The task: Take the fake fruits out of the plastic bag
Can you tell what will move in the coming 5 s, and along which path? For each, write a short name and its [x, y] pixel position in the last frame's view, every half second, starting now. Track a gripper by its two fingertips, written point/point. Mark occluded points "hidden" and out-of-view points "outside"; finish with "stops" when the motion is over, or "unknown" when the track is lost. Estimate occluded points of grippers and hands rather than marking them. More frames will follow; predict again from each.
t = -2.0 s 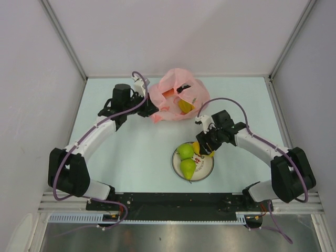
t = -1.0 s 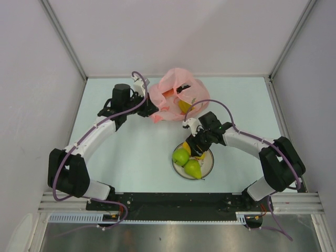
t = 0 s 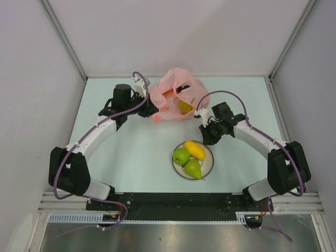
pink plastic bag: [179, 96] [179, 96] [178, 97] [177, 100] [180, 104] [180, 104] [181, 103] stops
slender yellow fruit: hidden hidden hidden hidden [193, 106] [194, 105] [193, 105] [192, 105] [193, 102] [194, 98] [196, 108]
robot's left gripper: [158, 110]/[158, 110] [158, 109]/[158, 109] [157, 111]/[157, 111] [155, 115]/[155, 115] [160, 119]/[160, 119] [160, 118]/[160, 118] stops
robot's right gripper: [203, 144]/[204, 143] [201, 147]/[201, 147] [185, 113]/[185, 113] [187, 119]/[187, 119] [194, 109]/[194, 109] [209, 94]/[209, 94] [187, 100]/[189, 98] [192, 106]/[199, 100] [191, 107]/[196, 102] [190, 97]/[196, 91] [193, 106]/[200, 100]

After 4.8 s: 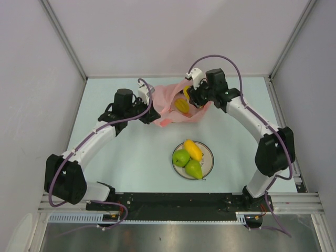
slender yellow fruit: [193, 97] [200, 127] [209, 140] [206, 143] [203, 144] [201, 146] [200, 148] stops
robot's right gripper: [191, 101]/[197, 95] [198, 129]/[203, 123] [207, 145]/[214, 144] [203, 144]/[210, 142] [199, 148]/[204, 144] [197, 148]/[203, 144] [194, 149]/[202, 143] [194, 138]/[203, 132] [187, 107]/[193, 103] [203, 115]/[209, 111] [191, 97]/[201, 89]

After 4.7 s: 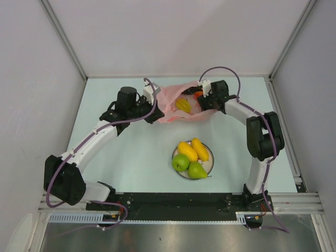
red-orange mango: [201, 98] [200, 99] [200, 99] [198, 102] [209, 133] [209, 144] [209, 155] [208, 163] stops
robot's left gripper: [164, 115]/[164, 115] [164, 115]/[164, 115] [164, 115]/[164, 115] [164, 115]/[164, 115] [166, 116]/[166, 116] [170, 119]/[170, 119] [170, 121]/[170, 121] stops
robot's right gripper: [202, 111]/[210, 106] [194, 101]/[204, 93] [196, 102]/[202, 96] [193, 103]/[199, 97] [203, 135]/[209, 131] [210, 154]/[213, 144] [212, 166]/[212, 156] [208, 168]/[208, 159] [207, 169]/[207, 160] [211, 167]/[207, 157] [209, 166]/[203, 158]

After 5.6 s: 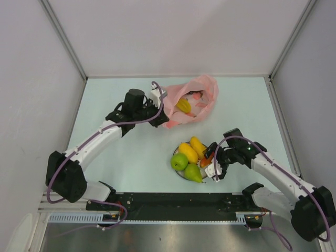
yellow starfruit: [183, 105] [184, 106] [184, 106] [184, 106] [184, 106] [184, 107] [184, 106] [184, 106] [186, 107] [192, 106] [188, 108]
robot's left gripper: [169, 119]/[169, 119] [158, 104]/[171, 112] [116, 71]/[128, 63] [114, 78]/[114, 61] [120, 79]/[125, 68] [151, 112]/[164, 116] [163, 117]/[174, 124] [170, 117]/[170, 117] [168, 115]/[168, 115] [167, 114]/[167, 114] [168, 102]/[168, 102]
robot's right gripper: [211, 166]/[202, 153] [216, 162]/[210, 147] [203, 135]/[209, 122] [191, 129]/[199, 118] [181, 120]/[191, 109] [183, 102]/[195, 97] [186, 108]/[199, 104] [181, 107]/[194, 101] [180, 108]/[188, 103] [187, 105]/[195, 100] [178, 101]/[188, 95]

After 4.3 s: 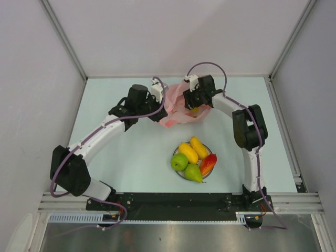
watermelon slice: hidden hidden [172, 94] hidden [174, 101] [180, 96] [180, 106] [199, 143] [198, 150] [196, 154] [198, 156]
yellow starfruit: [193, 106] [189, 107] [185, 109] [184, 109] [183, 109] [183, 109] hidden [182, 107] stops
robot's left gripper: [167, 114]/[167, 114] [167, 104]/[167, 104] [168, 104]/[168, 104] [176, 108]/[176, 108] [175, 109]/[175, 109] [161, 109]/[161, 109] [161, 103]/[161, 103] [162, 102]/[162, 102] [164, 105]/[164, 105] [164, 109]/[164, 109] [163, 109]/[163, 109]
robot's right gripper: [186, 106]/[193, 102] [184, 107]/[194, 101] [169, 93]/[180, 90] [163, 93]/[173, 96] [161, 104]/[166, 105] [179, 98]/[180, 98] [179, 108]/[179, 107] [198, 144]/[198, 143] [196, 156]/[196, 156] [194, 156]/[194, 156] [194, 159]/[196, 157]

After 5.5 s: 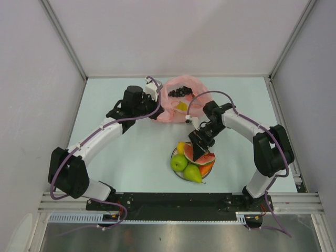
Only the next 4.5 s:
pink plastic bag: [182, 100] [181, 100] [182, 103] [179, 107] [178, 108] [178, 107] [178, 107] [177, 106] stops
yellow starfruit: [182, 106] [182, 107] [182, 110] [181, 111] [180, 111] [181, 111] [178, 113] [172, 106] [170, 103] [169, 102]
robot's left gripper: [163, 109]/[163, 109] [163, 111]/[163, 111] [160, 120]/[160, 120] [160, 126]/[160, 126] [160, 124]/[160, 124] [160, 123]/[160, 123] [160, 122]/[160, 122] [159, 122]/[159, 122] [157, 120]/[157, 120] [155, 111]/[155, 111]
robot's right gripper: [194, 160]/[200, 153] [188, 121]/[197, 112] [182, 120]/[190, 117] [176, 102]/[190, 97] [175, 109]/[188, 106] [181, 105]/[181, 105] [174, 107]/[185, 101] [173, 116]/[180, 110] [171, 109]/[181, 101] [165, 94]/[178, 88]

